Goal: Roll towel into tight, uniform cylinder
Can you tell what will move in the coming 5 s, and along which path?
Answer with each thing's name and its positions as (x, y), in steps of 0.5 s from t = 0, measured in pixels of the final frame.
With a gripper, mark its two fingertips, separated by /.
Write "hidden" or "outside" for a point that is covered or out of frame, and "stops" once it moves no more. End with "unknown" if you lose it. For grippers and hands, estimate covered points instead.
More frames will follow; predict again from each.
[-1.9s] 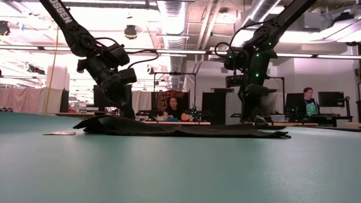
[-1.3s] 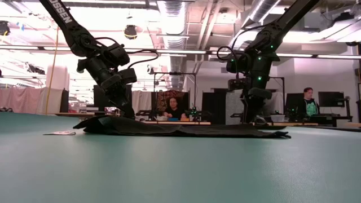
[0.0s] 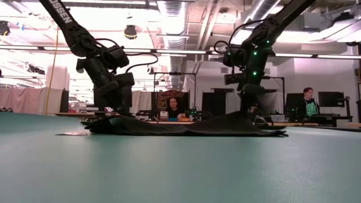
black towel with white tag: (184, 126) (184, 126) (184, 126) (184, 126) (182, 125) (181, 116) (179, 108) (197, 101) (233, 110) stops
robot's left gripper: (128, 118)/(128, 117) (121, 118)/(122, 116) (116, 132)/(116, 131) (112, 133)/(112, 133) (120, 106)/(120, 106) (118, 99)/(118, 99) (125, 79)/(125, 79) (121, 56)/(121, 56) (143, 69)/(143, 69) (153, 111)/(151, 114) (158, 125)/(155, 128)
robot's right gripper: (238, 116)/(238, 116) (238, 116)/(238, 116) (238, 116)/(238, 116) (237, 116)/(237, 116) (235, 115)/(235, 115) (233, 106)/(233, 106) (233, 84)/(233, 84) (241, 66)/(241, 66) (240, 63)/(240, 63) (242, 66)/(242, 66) (241, 67)/(241, 67)

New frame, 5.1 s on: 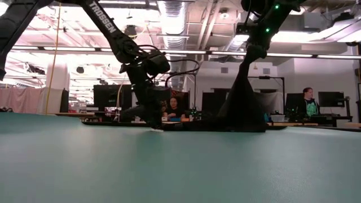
black towel with white tag: (233, 111) (229, 111) (221, 109) stops
robot's left gripper: (159, 126)/(156, 129) (153, 128)/(153, 128) (149, 108)/(149, 108) (133, 92)/(133, 92) (111, 114)/(111, 114) (114, 106)/(114, 106) (115, 110)/(115, 110) (116, 109)/(113, 111) (100, 124)/(94, 127) (102, 124)/(95, 128) (108, 119)/(102, 124)
robot's right gripper: (241, 67)/(241, 67) (239, 66)/(239, 66) (239, 67)/(239, 66) (244, 69)/(244, 69) (250, 66)/(250, 66) stops

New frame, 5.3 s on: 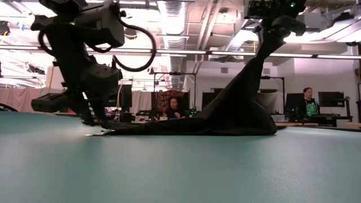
black towel with white tag: (219, 111) (219, 111) (219, 111) (208, 104) (195, 95) (182, 87) (178, 80) (179, 88) (180, 101) (179, 114) (181, 126)
robot's left gripper: (102, 118)/(95, 123) (112, 118)/(104, 124) (109, 124)/(102, 130) (115, 126)/(110, 131) (117, 112)/(117, 112) (117, 47)/(117, 47) (111, 23)/(111, 23) (95, 5)/(95, 5) (88, 52)/(88, 52) (99, 82)/(99, 82) (102, 91)/(102, 91)
robot's right gripper: (251, 65)/(251, 65) (252, 65)/(252, 65) (251, 64)/(251, 64) (251, 64)/(251, 64) (251, 65)/(251, 65) (252, 59)/(252, 59) (251, 43)/(251, 43) (276, 12)/(276, 13) (276, 60)/(277, 60) (256, 96)/(256, 95) (254, 114)/(254, 112)

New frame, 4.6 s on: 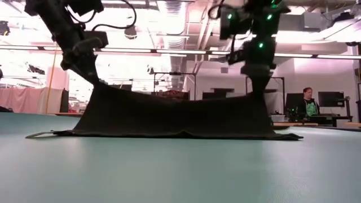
black towel with white tag: (179, 117) (181, 129) (181, 132) (180, 133) (180, 133) (180, 133) (180, 133) (187, 132) (201, 131) stops
robot's left gripper: (100, 85)/(100, 85) (102, 90)/(103, 91) (103, 91)/(103, 89) (101, 114)/(101, 114) (92, 123)/(92, 123) (125, 97)/(125, 97) (126, 99)/(126, 99) (126, 98)/(126, 98) (127, 95)/(127, 95) (119, 110)/(119, 110) (105, 131)/(105, 131)
robot's right gripper: (254, 100)/(254, 100) (252, 114)/(253, 111) (245, 95)/(246, 93) (260, 96)/(260, 96) (252, 104)/(251, 103) (228, 96)/(227, 96) (242, 125)/(241, 124) (252, 132)/(251, 131) (264, 122)/(264, 122) (260, 122)/(260, 122) (259, 122)/(260, 122)

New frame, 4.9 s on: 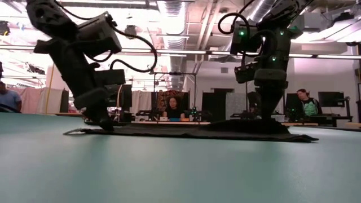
black towel with white tag: (203, 132) (199, 133) (194, 133) (194, 133) (190, 134) (173, 135) (157, 136) (153, 136) (153, 136) (151, 137) (148, 137)
robot's left gripper: (105, 134)/(105, 134) (113, 109)/(113, 109) (183, 83)/(183, 83) (226, 121)/(226, 121) (199, 161)/(199, 161) (134, 136)/(134, 136) (82, 112)/(82, 112) (127, 94)/(127, 94) (137, 113)/(137, 113) (145, 132)/(145, 132) (183, 118)/(183, 118)
robot's right gripper: (260, 122)/(260, 122) (259, 122)/(259, 122) (257, 121)/(257, 121) (252, 120)/(252, 120) (253, 120)/(253, 120) (263, 119)/(260, 119) (217, 94)/(215, 96) (207, 94)/(208, 95) (207, 94)/(208, 95) (208, 92)/(208, 93) (208, 91)/(208, 92)

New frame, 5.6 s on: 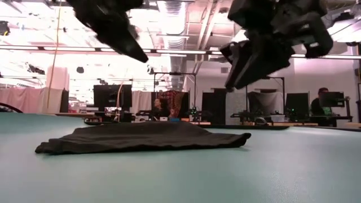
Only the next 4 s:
robot's left gripper: (147, 60)/(147, 60) (111, 45)/(111, 45) (91, 29)/(91, 29) (48, 91)/(44, 92) (40, 102)/(1, 107) (51, 109)/(16, 116) (57, 113)/(24, 120) (60, 106)/(26, 113) (53, 139)/(12, 152)
robot's right gripper: (229, 85)/(220, 85) (210, 129)/(204, 127) (190, 90)/(185, 95) (183, 61)/(177, 67) (185, 66)/(179, 71) (188, 71)/(182, 75) stops

